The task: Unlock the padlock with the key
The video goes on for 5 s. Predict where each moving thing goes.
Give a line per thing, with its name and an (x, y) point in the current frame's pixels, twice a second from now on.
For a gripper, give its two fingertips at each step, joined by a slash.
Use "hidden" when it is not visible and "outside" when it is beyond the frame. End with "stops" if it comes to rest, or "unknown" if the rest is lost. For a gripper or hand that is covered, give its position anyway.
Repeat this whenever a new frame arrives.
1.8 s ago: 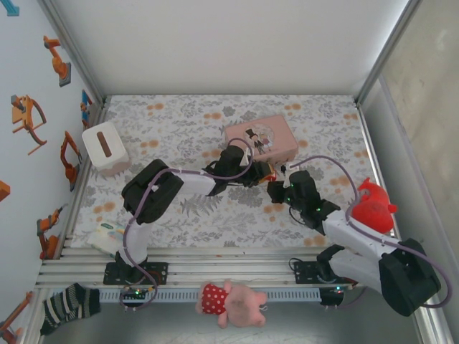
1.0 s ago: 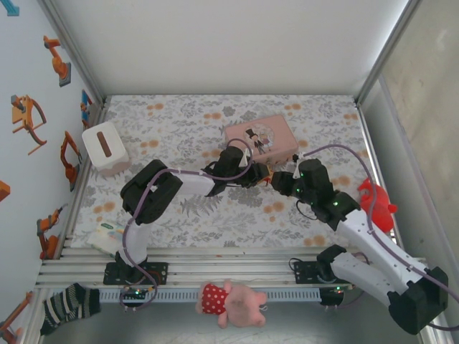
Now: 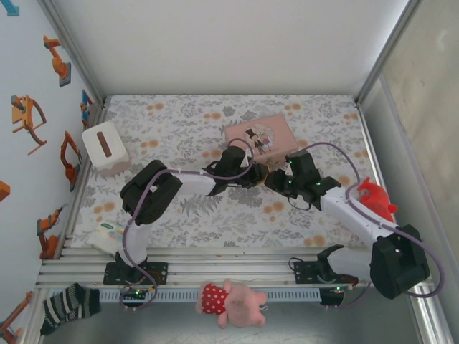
robot's left gripper: (270, 178)/(272, 176) (269, 178)/(272, 176) (269, 178)/(272, 176) (269, 177)/(271, 175) (268, 176)/(271, 174) (268, 174)/(270, 172) (272, 170)/(272, 170) (263, 177)/(269, 175) (265, 178)/(273, 177) (245, 161)/(255, 160) (238, 175)/(250, 175)
robot's right gripper: (266, 182)/(272, 184) (265, 185)/(269, 187) (265, 185)/(265, 186) (264, 185)/(264, 185) (264, 184)/(264, 184) (266, 183)/(266, 183) (274, 181)/(275, 189) (283, 176)/(290, 182) (282, 176)/(289, 181) (277, 173)/(284, 177) (266, 171)/(277, 176)

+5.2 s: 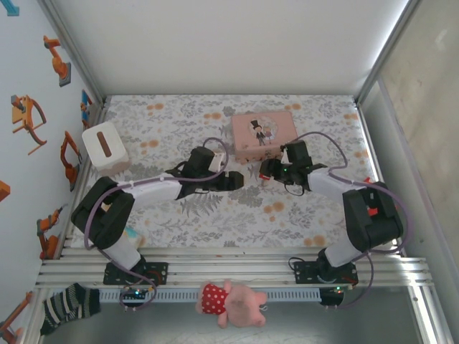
robot's left gripper: (231, 183)/(244, 184) (227, 186)/(240, 186) (232, 187)/(245, 190) (250, 180)/(260, 183) (258, 179)/(264, 180) (246, 188)/(253, 187) (254, 187)/(262, 185) (259, 185)/(268, 183) (258, 183)/(267, 180) (258, 184)/(263, 183) (260, 185)/(263, 184)
robot's right gripper: (262, 169)/(274, 174) (260, 169)/(272, 174) (261, 172)/(269, 175) (262, 175)/(270, 178) (261, 175)/(268, 179) (257, 173)/(264, 177) (254, 170)/(261, 176) (254, 170)/(260, 175) (254, 170)/(260, 176) stops

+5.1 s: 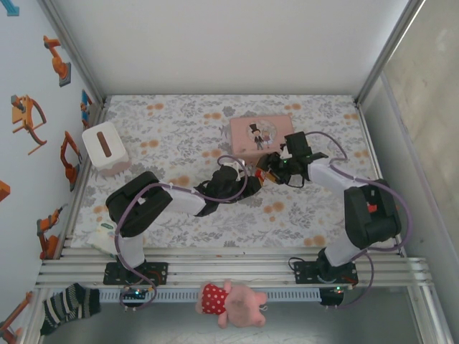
red padlock: (260, 173) (263, 174) (266, 176) (268, 177) (268, 177) (268, 178) (273, 178) (277, 175) (282, 173) (284, 173) (278, 181)
small silver key: (258, 183) (263, 186) (267, 188) (268, 189) (268, 189) (269, 189) (277, 188) (283, 185) (290, 181) (292, 182) (285, 191)
robot's left gripper: (260, 185)/(263, 184) (263, 188)/(265, 188) (260, 191)/(269, 189) (251, 173)/(265, 175) (255, 179)/(267, 180) (266, 176)/(273, 176) (272, 176)/(275, 176) (274, 174)/(280, 174) (278, 172)/(284, 172) (281, 174)/(284, 174) (274, 182)/(276, 182)
robot's right gripper: (257, 167)/(266, 175) (272, 171)/(280, 178) (276, 175)/(285, 182) (278, 179)/(287, 186) (287, 183)/(293, 190) (291, 182)/(296, 190) stops

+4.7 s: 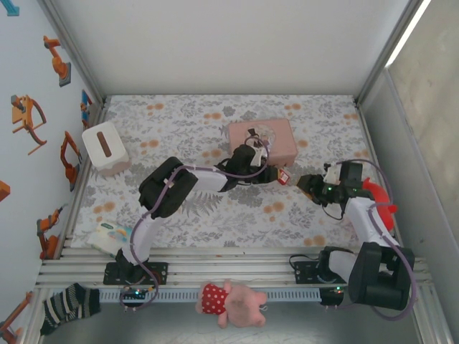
red padlock: (282, 176) (276, 184) (273, 190) (269, 190) (267, 189) (268, 186) (268, 183) stops
small silver key: (290, 184) (283, 195) (278, 201) (274, 201) (271, 200) (272, 199) (271, 195) stops
robot's left gripper: (278, 178)/(281, 177) (273, 185)/(275, 185) (270, 190)/(271, 191) (266, 189)/(268, 189) (264, 188)/(265, 188) (266, 186)/(267, 186) (265, 186)/(267, 186) (265, 179)/(266, 179) stops
robot's right gripper: (296, 183)/(301, 190) (286, 182)/(291, 187) (278, 187)/(283, 191) (271, 187)/(276, 191) (267, 188)/(272, 191) (281, 180)/(283, 181) (287, 173)/(287, 173) (285, 164)/(285, 164) (281, 177)/(290, 179) (270, 193)/(284, 192) (263, 188)/(275, 186)

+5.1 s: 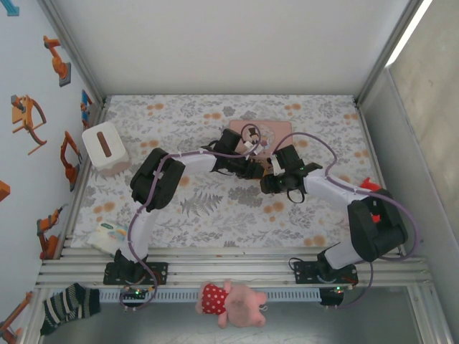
robot's right gripper: (264, 187)/(274, 185) (265, 185)/(273, 184) (265, 187)/(273, 186) (265, 186)/(273, 186) (266, 187)/(274, 187) (266, 187)/(274, 186) (268, 185)/(275, 184) (268, 184)/(278, 184) (275, 185)/(287, 186) (276, 196)/(282, 197) (275, 192)/(278, 192)

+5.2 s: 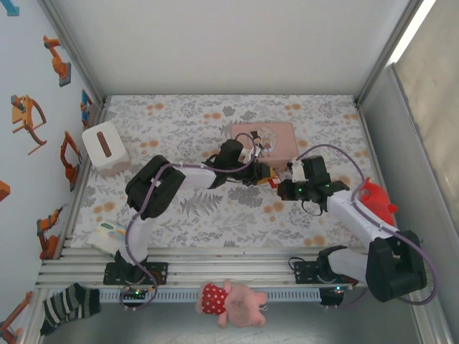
robot's left gripper: (273, 180)/(275, 179) (274, 181)/(276, 179) (272, 178)/(274, 176) (270, 178)/(271, 176) (262, 180)/(266, 176) (260, 180)/(264, 176) (257, 182)/(262, 178) (252, 184)/(258, 181) (239, 194)/(246, 191) (233, 197)/(242, 194) (232, 197)/(242, 195)
robot's right gripper: (278, 190)/(278, 190) (282, 191)/(282, 191) (283, 185)/(283, 185) (285, 181)/(285, 181) (287, 183)/(287, 183) (286, 192)/(286, 192) (280, 197)/(286, 197) (273, 184)/(293, 183) (274, 188)/(289, 184) (273, 191)/(283, 188) (276, 190)/(283, 187)

